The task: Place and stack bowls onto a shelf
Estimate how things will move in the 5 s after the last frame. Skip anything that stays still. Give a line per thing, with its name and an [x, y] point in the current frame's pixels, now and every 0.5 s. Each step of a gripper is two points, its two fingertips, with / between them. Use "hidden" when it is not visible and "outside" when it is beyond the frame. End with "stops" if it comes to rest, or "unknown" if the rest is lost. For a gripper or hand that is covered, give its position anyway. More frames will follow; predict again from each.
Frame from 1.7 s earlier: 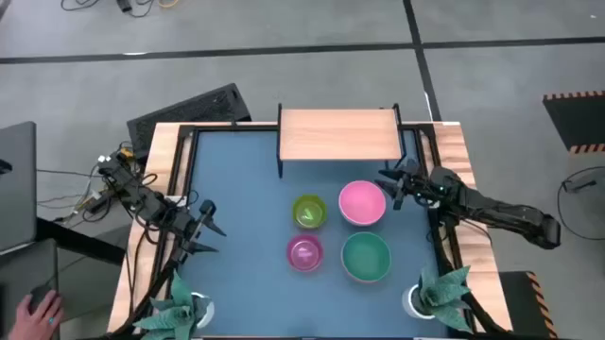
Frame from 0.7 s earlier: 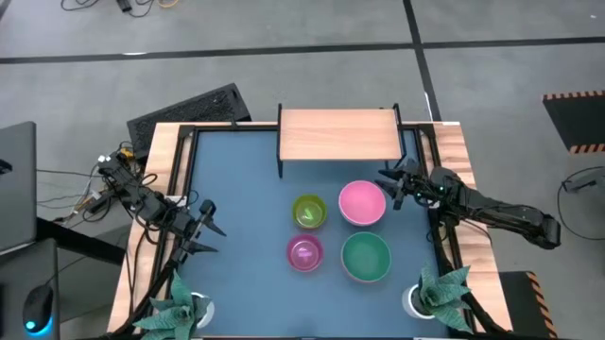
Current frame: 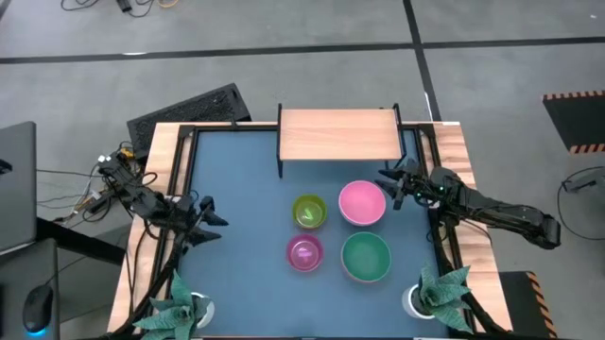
large pink bowl: [362, 203] [362, 203] [362, 203] [362, 203] [362, 203] [362, 203] [362, 204] [363, 206] [360, 199] [343, 175] [326, 151]
robot's left gripper: [226, 225]/[220, 234] [226, 198]/[225, 204] [215, 181]/[210, 182] [202, 158]/[198, 162] [207, 161]/[205, 166] [209, 162]/[207, 167] stops
robot's right gripper: [375, 181]/[379, 172] [376, 175]/[378, 175] [384, 170]/[379, 172] [394, 168]/[390, 167] [387, 195]/[396, 192] [378, 192]/[387, 189] [379, 199]/[387, 195] [383, 198]/[383, 198] [380, 190]/[381, 190] [374, 184]/[374, 184] [341, 133]/[342, 132]

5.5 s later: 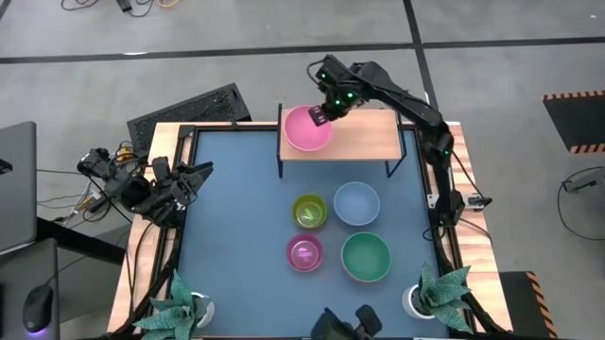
light blue bowl: [356, 204] [356, 204] [356, 204] [356, 204] [356, 204] [356, 204] [357, 204] [353, 196] [343, 175] [333, 155] [325, 139]
robot's right gripper: [326, 118]/[327, 118] [325, 116]/[327, 115] [326, 114]/[327, 113] [324, 114]/[331, 110] [360, 127]/[368, 121] [390, 178]/[400, 175] [375, 202]/[384, 199] [373, 207]/[381, 205] [374, 202]/[375, 202] [358, 169]/[358, 169] [335, 114]/[336, 114]

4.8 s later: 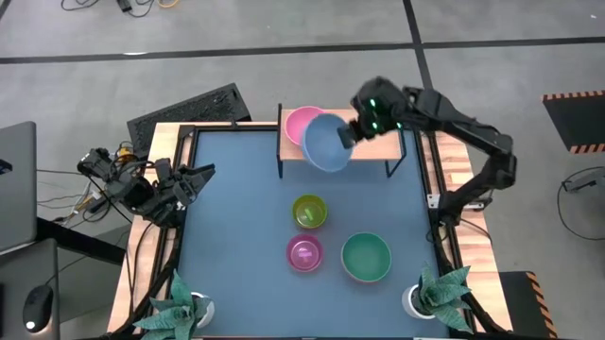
light blue bowl: [327, 143] [321, 133] [314, 123] [312, 119] [313, 120] stops
robot's right gripper: [342, 132]/[342, 132] [331, 110]/[331, 110] [326, 111]/[328, 110] [326, 109]/[333, 106] [322, 87]/[331, 84] [325, 82]/[325, 82] [323, 88]/[323, 88] [322, 93]/[322, 92] [303, 88]/[303, 87] [299, 95]/[300, 94] [330, 124]/[331, 122]

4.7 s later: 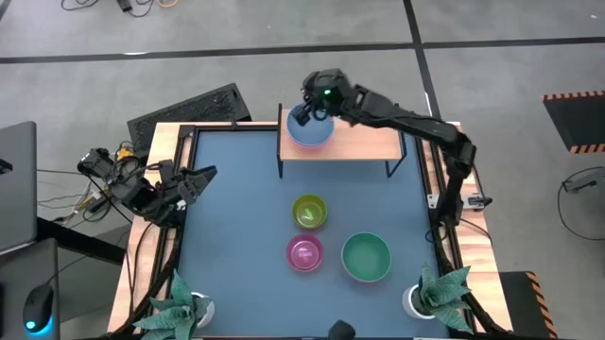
large teal green bowl: [366, 257] [366, 257] [366, 257] [366, 257] [365, 255] [362, 242] [354, 216] [330, 144] [310, 117] [312, 122] [312, 123]
red bowl: hidden hidden hidden hidden hidden [365, 246] [376, 220] [365, 224] [370, 226] stops
robot's right gripper: [302, 90]/[302, 90] [355, 158]/[358, 153] [374, 222]/[381, 211] [371, 240]/[378, 230] [376, 237]/[378, 234] [374, 227]/[374, 227] [366, 204]/[367, 203] [346, 137]/[346, 136] [328, 109]/[329, 109] [330, 113]/[331, 112] [330, 102]/[335, 100]

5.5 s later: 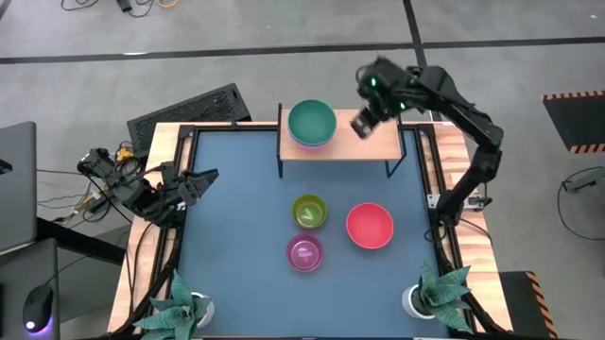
red bowl: [370, 226] [370, 226] [370, 226] [368, 226] [359, 206] [344, 174] [320, 128] [317, 125] [314, 122] stops
robot's right gripper: [360, 122]/[364, 118] [381, 176]/[386, 172] [383, 209]/[392, 202] [383, 214]/[387, 212] [380, 211]/[381, 211] [360, 163]/[361, 163] [338, 119]/[338, 118] [330, 110]/[330, 109] [329, 110]/[333, 108] [335, 112]/[340, 107] [338, 163]/[343, 157]

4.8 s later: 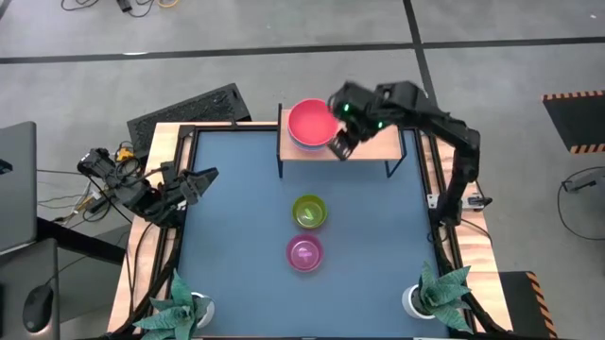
small olive green bowl: [309, 212] [309, 212] [309, 212] [309, 212] [309, 212] [310, 212] [310, 212] [314, 215] [315, 213] [322, 206] [329, 200]
robot's right gripper: [340, 142]/[345, 136] [330, 185]/[335, 179] [322, 201]/[326, 196] [320, 203]/[324, 198] [321, 200]/[323, 198] [321, 201]/[323, 199] [321, 202]/[323, 199] [324, 203]/[324, 201] [323, 199]/[323, 199] [336, 196]/[336, 196] [338, 191]/[338, 191]

